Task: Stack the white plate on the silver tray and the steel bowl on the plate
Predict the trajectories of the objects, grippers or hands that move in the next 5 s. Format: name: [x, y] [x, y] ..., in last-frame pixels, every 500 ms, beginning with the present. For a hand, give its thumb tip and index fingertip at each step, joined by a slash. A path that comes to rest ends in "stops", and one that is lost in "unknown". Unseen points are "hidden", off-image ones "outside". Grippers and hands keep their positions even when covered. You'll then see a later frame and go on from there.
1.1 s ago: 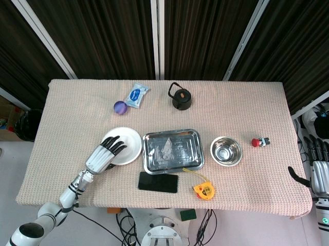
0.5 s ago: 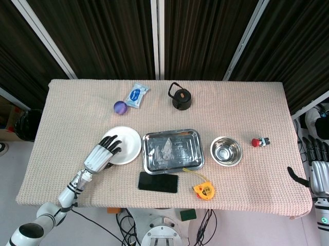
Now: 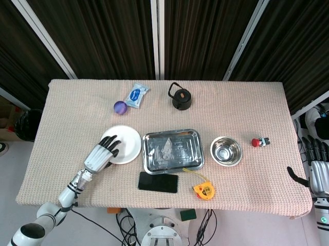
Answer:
white plate: [121, 145] [125, 144] [147, 149] [167, 154] [175, 152] [174, 150] stops
left robot hand: [113, 160]/[118, 152] [114, 161]/[119, 153] [135, 164]/[140, 158] [157, 166]/[162, 160] [165, 163]/[171, 157] [165, 159]/[171, 153] [163, 158]/[173, 151] [154, 157]/[173, 145] [123, 149]/[139, 129] [80, 142]/[85, 117] [62, 143]/[61, 119]
right robot hand: [288, 167]/[302, 137] [288, 167]/[301, 137] [289, 166]/[303, 136] [290, 165]/[305, 136] [292, 165]/[307, 135] [291, 164]/[306, 135] [291, 164]/[305, 135] [290, 165]/[304, 136] [283, 165]/[291, 135] [253, 167]/[249, 139] [230, 169]/[222, 145]

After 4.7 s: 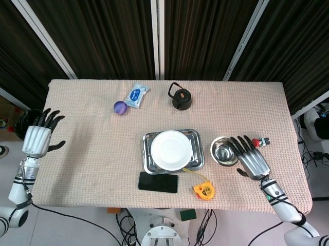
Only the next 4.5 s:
steel bowl: [226, 151] [226, 151] [226, 150] [231, 145] [197, 143] [181, 146] [175, 147] [172, 148] stops
left robot hand: [65, 141]/[65, 117] [60, 145]/[58, 120] [60, 146]/[58, 121] [57, 146]/[53, 121] [51, 147]/[47, 123] [50, 148]/[45, 124] [49, 148]/[44, 124] [49, 148]/[44, 124] [48, 148]/[43, 125] [48, 156]/[45, 131]
right robot hand: [238, 169]/[227, 141] [225, 169]/[218, 147] [226, 163]/[220, 146] [229, 160]/[227, 148] [198, 158]/[191, 144] [184, 158]/[176, 143] [180, 159]/[171, 144] [178, 159]/[169, 144] [181, 161]/[167, 144] [234, 158]/[229, 132]

